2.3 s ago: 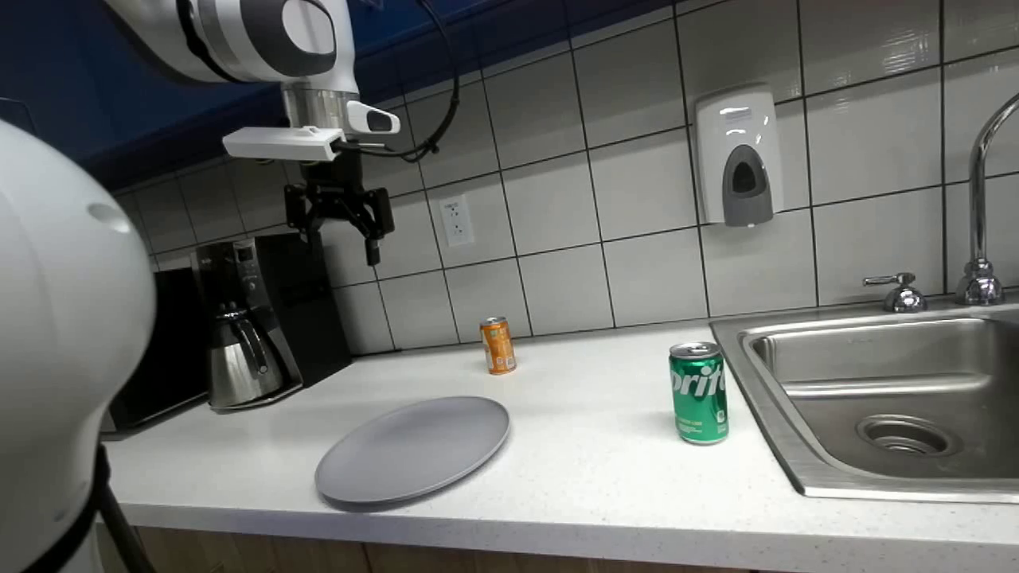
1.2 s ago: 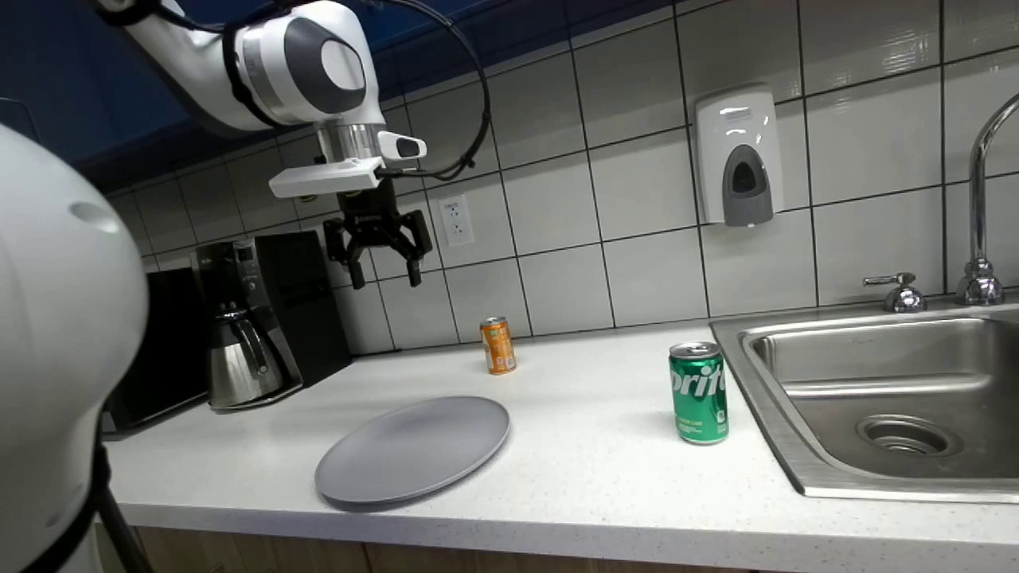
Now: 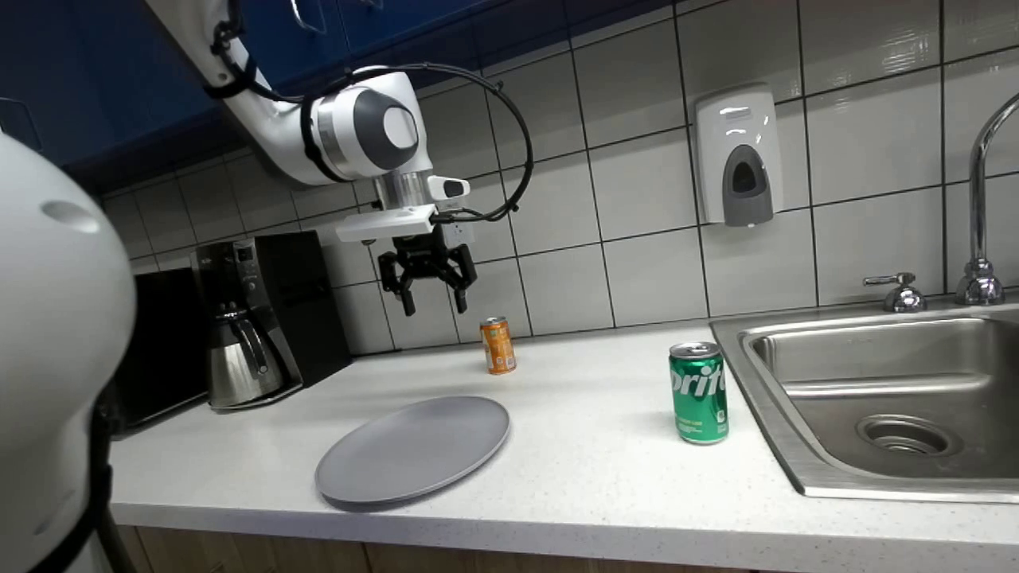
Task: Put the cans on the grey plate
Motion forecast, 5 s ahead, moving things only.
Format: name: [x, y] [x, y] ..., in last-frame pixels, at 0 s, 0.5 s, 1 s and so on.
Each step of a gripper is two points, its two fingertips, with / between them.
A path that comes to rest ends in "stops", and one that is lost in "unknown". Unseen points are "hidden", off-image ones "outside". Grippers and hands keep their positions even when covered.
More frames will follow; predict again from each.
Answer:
gripper: [461, 310]/[412, 314] [479, 319]/[432, 322] [493, 327]/[448, 329] [502, 330]/[459, 332] [508, 332]/[466, 334] [512, 331]/[471, 333] [519, 333]/[478, 337] [517, 334]/[477, 340] [514, 336]/[476, 341] [509, 340]/[483, 343] [497, 326]/[471, 330]

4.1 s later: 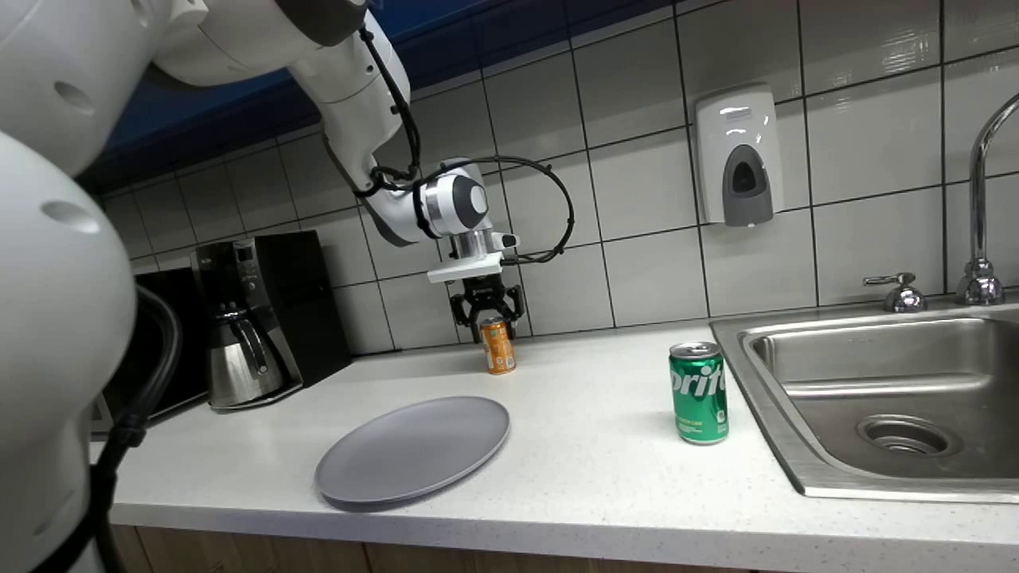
orange soda can: [498, 345] [491, 339] [478, 334] [448, 334] [419, 341] [401, 346] [387, 358] [381, 371] [382, 385] [390, 400] [396, 405]
gripper: [513, 338]/[478, 342] [509, 339]/[483, 343] [494, 324]/[467, 329] [463, 326]/[436, 331] [433, 334]/[406, 339] [417, 337]/[389, 343] [402, 343]/[373, 349] [397, 360]/[366, 366] [397, 372]/[365, 377] [406, 387]/[375, 391] [416, 380]/[370, 385]

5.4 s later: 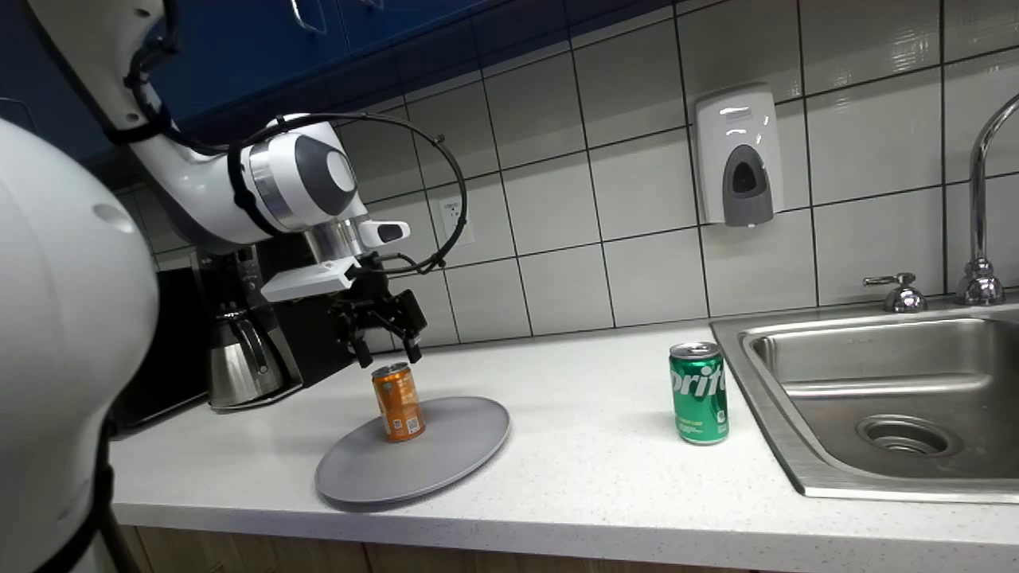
gripper: [415, 359]/[368, 364] [424, 327]/[378, 331] [444, 314]/[399, 316] [473, 316]/[427, 314] [513, 316]/[466, 310] [560, 321]/[510, 309] [588, 334]/[536, 318] [600, 331]/[548, 313] [600, 331]/[548, 313] [600, 334]/[548, 316] [611, 336]/[562, 318]

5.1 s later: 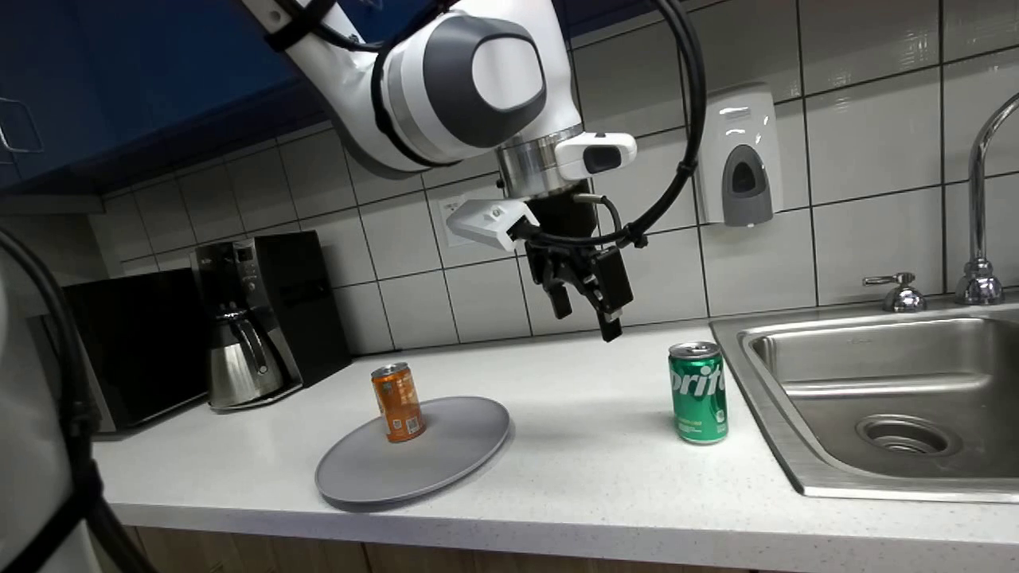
green Sprite can: [697, 393] [697, 393] [697, 393] [697, 393] [697, 393] [697, 393] [697, 393] [696, 392] [694, 388] [684, 368] [650, 355]
gripper: [614, 337]/[565, 318] [629, 346]/[583, 327] [646, 360]/[600, 338] [659, 373]/[614, 346] [687, 380]/[642, 349] [708, 382]/[662, 351] [716, 385]/[670, 354] [715, 389]/[677, 364] [712, 387]/[681, 366] [702, 366]/[672, 347] [667, 353]/[638, 337]

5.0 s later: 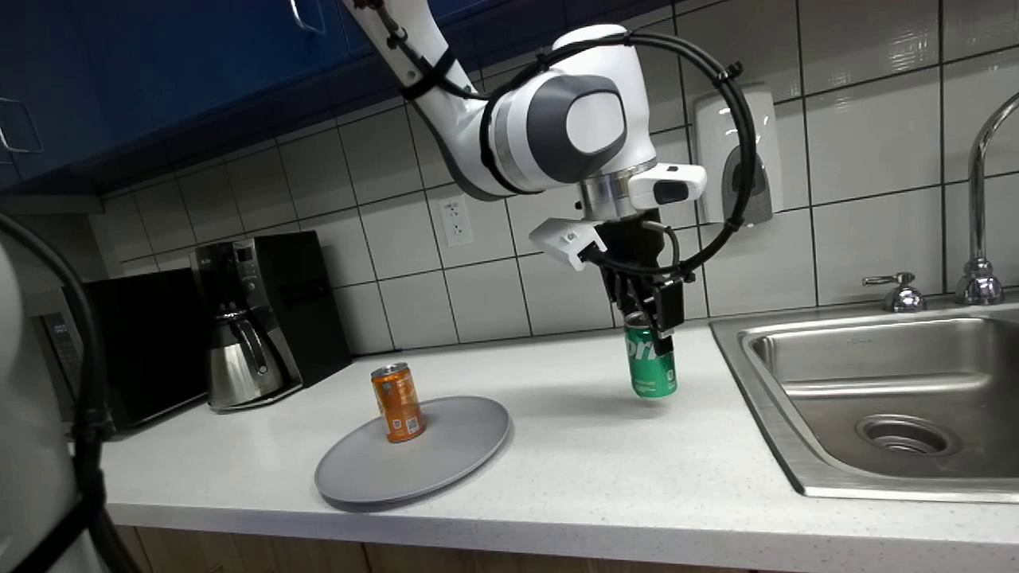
green Sprite can: [650, 355] [623, 355] [598, 355] [572, 356] [551, 359] [531, 362] [512, 365] [493, 367] [479, 372] [468, 379] [462, 388]
gripper: [667, 353]/[638, 337] [637, 350]/[608, 337] [611, 351]/[582, 341] [586, 349]/[557, 340] [559, 350]/[530, 341] [539, 353]/[509, 346] [525, 356]/[494, 350] [508, 356]/[476, 351] [492, 359]/[460, 356] [483, 366]/[450, 363] [476, 374]/[443, 372]

